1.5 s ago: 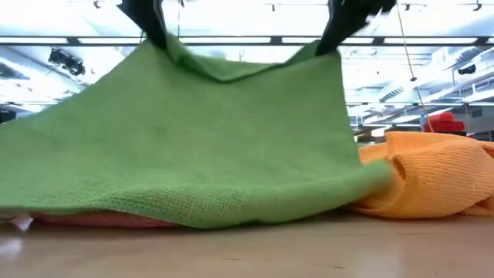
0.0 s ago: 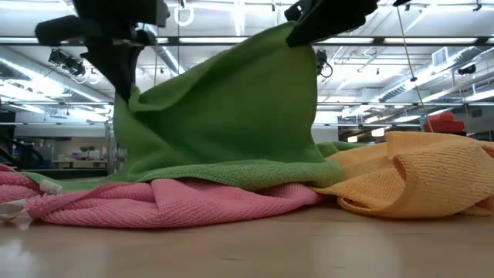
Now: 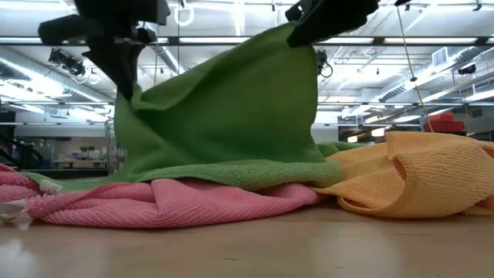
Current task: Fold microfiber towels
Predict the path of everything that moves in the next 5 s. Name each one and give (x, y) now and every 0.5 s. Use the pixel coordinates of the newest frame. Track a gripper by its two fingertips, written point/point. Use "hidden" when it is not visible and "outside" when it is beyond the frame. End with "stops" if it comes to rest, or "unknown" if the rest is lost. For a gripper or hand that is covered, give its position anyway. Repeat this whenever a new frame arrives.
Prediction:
green microfiber towel: (216, 127) (218, 131) (219, 135) (220, 142) (217, 156) (215, 162) (213, 163) (209, 167) (207, 171) stops
robot's left gripper: (135, 97)/(134, 97) (120, 98)/(119, 98) (108, 111)/(106, 111) (106, 111)/(104, 111) (81, 143)/(80, 143) (73, 146)/(71, 147) (82, 139)/(57, 144) (109, 130)/(96, 134) (124, 148)/(107, 155) (127, 158)/(105, 169) (127, 161)/(117, 167)
robot's right gripper: (291, 42)/(289, 44) (310, 64)/(307, 65) (312, 63)/(309, 65) (316, 84)/(312, 85) (312, 140)/(308, 141) (314, 142)/(310, 142) (322, 146)/(312, 149) (346, 134)/(325, 142) (352, 120)/(330, 128) (306, 98)/(288, 104) (291, 92)/(277, 99)

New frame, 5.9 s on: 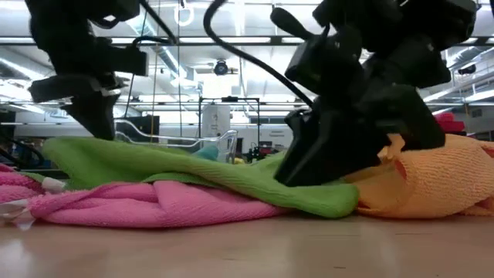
robot's left gripper: (113, 147)/(113, 147) (110, 144)/(106, 146) (114, 151)/(101, 156) (123, 157)/(106, 169) (128, 170)/(111, 181) (126, 176)/(115, 183) (119, 183)/(118, 183) (131, 161)/(131, 161) (126, 163)/(125, 163) (114, 159)/(109, 162) (114, 117)/(92, 116)

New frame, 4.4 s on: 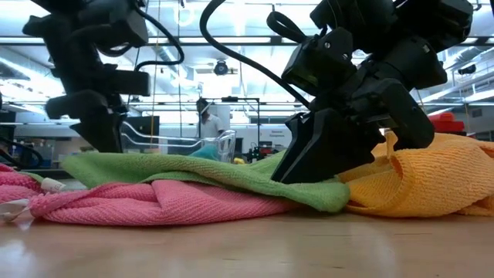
green microfiber towel: (202, 174) (202, 174) (202, 174) (204, 174) (205, 175) (194, 167) (184, 170) (193, 172) (196, 172) (199, 172) (203, 173)
pink microfiber towel with white tag: (170, 204) (170, 204) (170, 204) (170, 204) (170, 204) (170, 204) (164, 205) (173, 202) (182, 198) stops
robot's left gripper: (120, 162)/(118, 164) (117, 122)/(101, 121) (84, 160)/(51, 166) (101, 169)/(70, 184) (82, 170)/(80, 171) (40, 122)/(39, 122) outside (50, 186)/(39, 186) (83, 156)/(71, 159) (93, 133)/(70, 135) (86, 172)/(55, 189)
robot's right gripper: (280, 189)/(271, 185) (280, 189)/(272, 185) (280, 189)/(272, 185) (280, 189)/(272, 185) (280, 189)/(271, 185) (277, 185)/(269, 182) (274, 176)/(267, 175) (278, 184)/(273, 182) (284, 195)/(282, 193) stops

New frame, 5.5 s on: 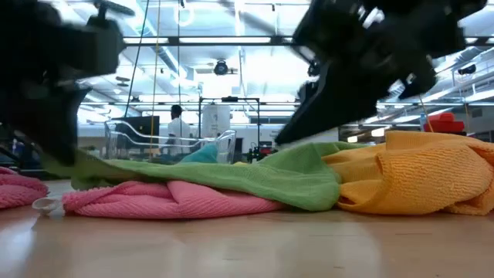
green microfiber towel: (207, 175) (215, 175) (215, 175) (215, 175) (213, 175) (212, 171) (212, 155) (216, 143) (224, 147) (230, 146) (233, 142)
robot's left gripper: (74, 161)/(73, 162) (113, 147)/(111, 149) (84, 171)/(83, 172) (96, 162)/(94, 164) (97, 163)/(96, 163) (96, 163)/(95, 163) (112, 123)/(111, 123) (124, 121)/(124, 122) (141, 124)/(141, 125) (169, 107)/(168, 107) (169, 107)/(169, 108)
robot's right gripper: (282, 141)/(276, 143) (268, 95)/(261, 100) (270, 106)/(264, 110) (275, 160)/(264, 154) (288, 214)/(278, 200) (295, 198)/(295, 198) (289, 115)/(289, 115) (278, 89)/(278, 89) (279, 97)/(279, 97) (287, 86)/(287, 86) (289, 90)/(289, 90)

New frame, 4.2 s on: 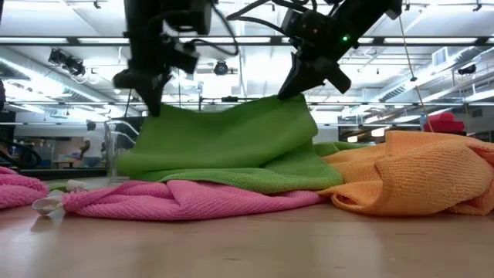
green microfiber towel: (228, 148) (231, 144) (234, 141) (229, 141) (224, 145) (221, 149) (220, 154) (219, 161) (216, 166) (211, 168) (206, 171)
robot's left gripper: (158, 115)/(157, 115) (171, 108)/(171, 109) (161, 105)/(160, 105) (136, 116)/(135, 116) (119, 123)/(118, 124) (111, 123)/(110, 124) (110, 134)/(108, 135) (102, 139)/(100, 140) (82, 158)/(80, 159) (63, 160)/(59, 160) (46, 184)/(35, 187)
robot's right gripper: (280, 98)/(280, 98) (289, 85)/(289, 85) (290, 84)/(290, 84) (307, 86)/(307, 86) (310, 108)/(310, 108) (309, 108)/(309, 108) (310, 123)/(310, 123) (306, 143)/(305, 143) (317, 149)/(304, 149) (312, 125)/(300, 127) (315, 124)/(303, 127)

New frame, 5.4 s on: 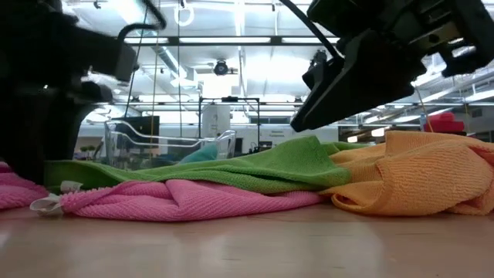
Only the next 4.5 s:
green microfiber towel: (205, 171) (203, 171) (200, 172) (198, 172) (202, 171) (199, 170) (189, 172) stops
pink microfiber towel with white tag: (185, 201) (185, 201) (185, 201) (185, 202) (192, 203) (195, 205) stops
robot's left gripper: (63, 176)/(36, 184) (127, 151)/(116, 158) (133, 192)/(129, 197) (133, 193)/(131, 196) (134, 192)/(132, 195) (123, 189)/(121, 191) (111, 165)/(104, 168) (117, 128)/(99, 131) (103, 104)/(72, 104) (76, 172)/(31, 191)
robot's right gripper: (306, 126)/(294, 128) (285, 146)/(276, 145) (263, 147)/(259, 145) (295, 198)/(285, 191) (357, 153)/(336, 156) (288, 123)/(280, 125) (335, 82)/(323, 88) (344, 49)/(332, 59) (339, 69)/(331, 74) (338, 68)/(331, 73)

